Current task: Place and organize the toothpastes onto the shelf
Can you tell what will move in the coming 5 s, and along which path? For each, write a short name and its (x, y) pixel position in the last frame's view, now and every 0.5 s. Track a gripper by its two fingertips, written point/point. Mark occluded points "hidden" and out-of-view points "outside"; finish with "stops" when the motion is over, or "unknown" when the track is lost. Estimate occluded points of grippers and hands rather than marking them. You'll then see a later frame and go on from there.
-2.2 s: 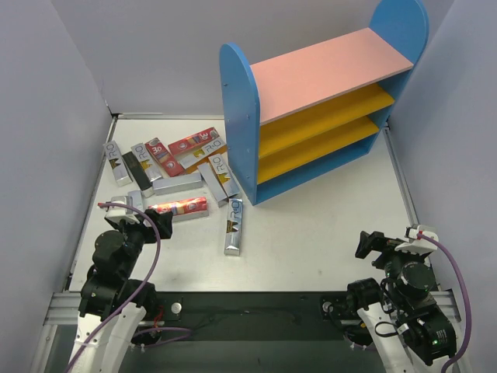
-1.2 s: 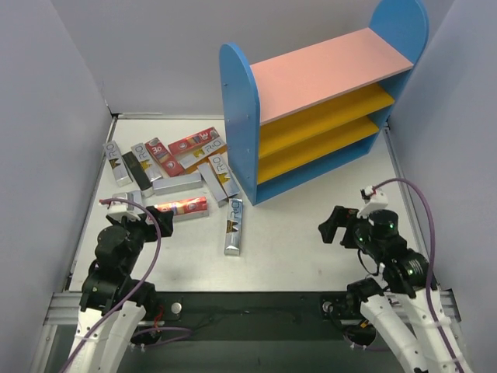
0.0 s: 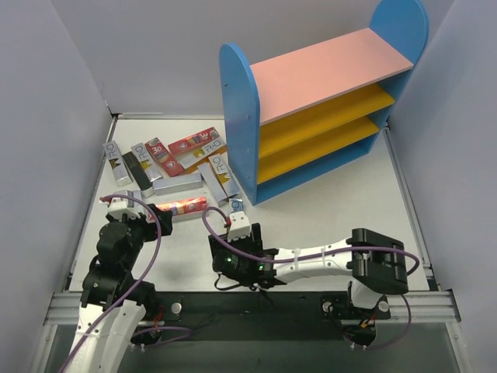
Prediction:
silver and gold toothpaste box: (235, 227) (235, 227) (235, 227) (241, 231) (263, 238) (292, 225) (303, 201) (294, 188) (291, 183) stops
robot's left gripper: (145, 215)/(171, 210) (145, 217)/(171, 211) (146, 217)/(172, 212) (147, 217)/(173, 212) (148, 217)/(173, 212) (147, 216)/(173, 212) (149, 211)/(175, 208) (151, 202)/(178, 203) (154, 201)/(181, 202) stops
robot's right gripper: (218, 243)/(244, 236) (219, 246)/(242, 241) (229, 248)/(242, 245) (236, 253)/(248, 249) (263, 263)/(274, 259) (291, 249)/(302, 247) (300, 218)/(311, 217) (295, 206)/(305, 203) (291, 194)/(301, 191) (289, 190)/(305, 188) (300, 202)/(314, 213)

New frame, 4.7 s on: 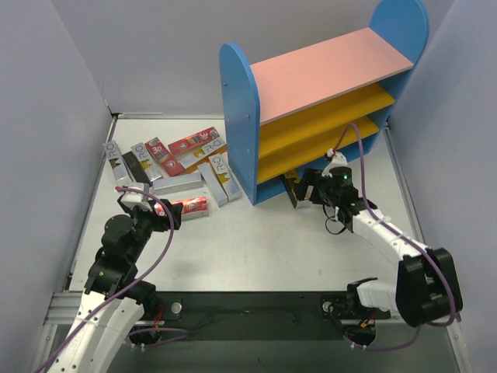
silver and gold toothpaste box: (291, 183) (291, 183) (291, 183) (291, 183) (292, 183) (294, 182) (306, 175) (329, 161) (342, 149) (342, 143) (342, 143)
robot's right gripper: (295, 189)/(313, 192) (300, 204)/(311, 219) (300, 196)/(305, 213) (298, 192)/(301, 210) (298, 194)/(300, 208) (299, 197)/(300, 205) (314, 190)/(315, 197) (338, 171)/(339, 178) (351, 157)/(352, 164) (353, 151)/(353, 157) (353, 151)/(354, 162)

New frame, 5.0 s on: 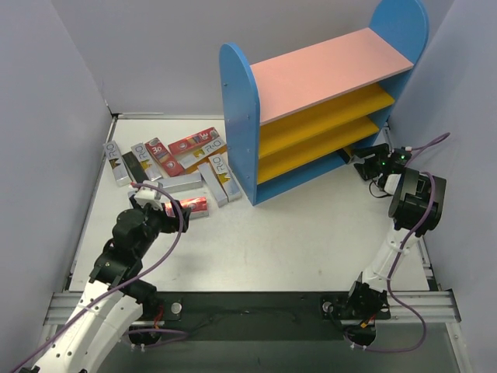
silver and gold toothpaste box: (117, 163) (117, 163) (117, 163) (117, 163) (117, 163) (117, 163) (118, 163) (114, 156) (138, 168) (180, 202) (203, 212)
robot's left gripper: (165, 204)/(191, 208) (165, 204)/(191, 208) (155, 203)/(182, 198) (119, 181)/(143, 166) (102, 161)/(125, 149) (101, 149)/(122, 139) (110, 159)/(121, 154) (104, 156)/(117, 150) (123, 161)/(134, 151) (172, 198)/(183, 188) (195, 205)/(205, 195)
robot's right gripper: (353, 151)/(355, 163) (354, 155)/(356, 174) (352, 170)/(362, 192) (316, 201)/(335, 215) (311, 216)/(332, 223) (308, 225)/(330, 230) (305, 229)/(327, 234) (303, 229)/(325, 232) (299, 225)/(319, 226) (270, 231)/(288, 228) (229, 235)/(247, 227)

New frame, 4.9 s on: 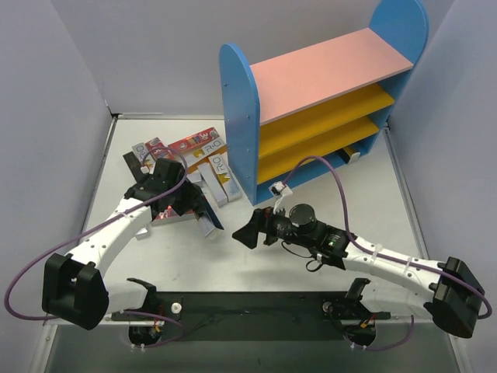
silver and gold toothpaste box: (202, 212) (207, 211) (209, 211) (210, 211) (214, 214) (236, 227) (277, 221) (295, 195) (294, 176) (293, 172) (288, 172)
robot's left gripper: (193, 206)/(203, 195) (200, 204)/(211, 194) (202, 205)/(213, 195) (202, 203)/(213, 193) (197, 200)/(214, 186) (171, 192)/(194, 182) (155, 201)/(182, 199) (157, 194)/(186, 197) stops
robot's right gripper: (234, 235)/(251, 227) (217, 233)/(236, 225) (210, 232)/(226, 225) (213, 230)/(221, 227) (218, 228)/(225, 226) (246, 239)/(252, 239) (288, 232)/(294, 235) (302, 202)/(306, 207) (301, 183)/(303, 189) (303, 171)/(305, 182) (312, 175)/(316, 190)

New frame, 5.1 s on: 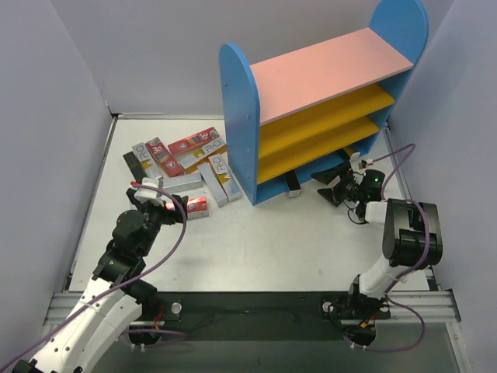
silver and gold toothpaste box: (287, 173) (287, 173) (286, 173) (285, 173) (285, 173) (285, 172) (287, 171) (288, 171) (293, 173) (299, 178) (294, 176)
robot's left gripper: (159, 191)/(187, 195) (159, 191)/(187, 196) (162, 192)/(190, 197) (164, 192)/(192, 198) (165, 192)/(193, 198) stops
robot's right gripper: (311, 176)/(317, 190) (286, 195)/(305, 197) (286, 195)/(306, 196) (284, 193)/(299, 194) (284, 190)/(297, 190) (288, 189)/(295, 190) (291, 183)/(293, 188) (294, 185)/(293, 193) (303, 180)/(302, 194) (306, 187)/(316, 202) (295, 186)/(309, 199)

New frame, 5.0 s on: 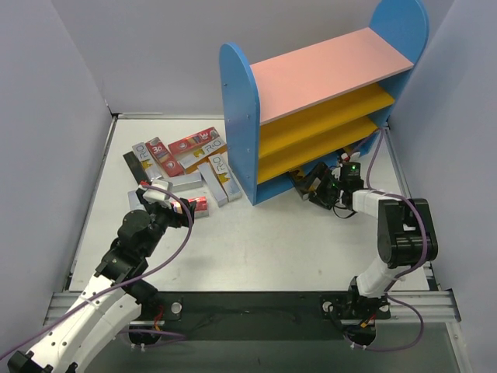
robot's right gripper: (295, 186)/(309, 199) (299, 189)/(315, 201) (297, 188)/(317, 189) (296, 190)/(312, 189) (300, 190)/(313, 188) (299, 192)/(312, 189) (300, 192)/(311, 188) (304, 190)/(311, 187) (302, 189)/(314, 183) stops

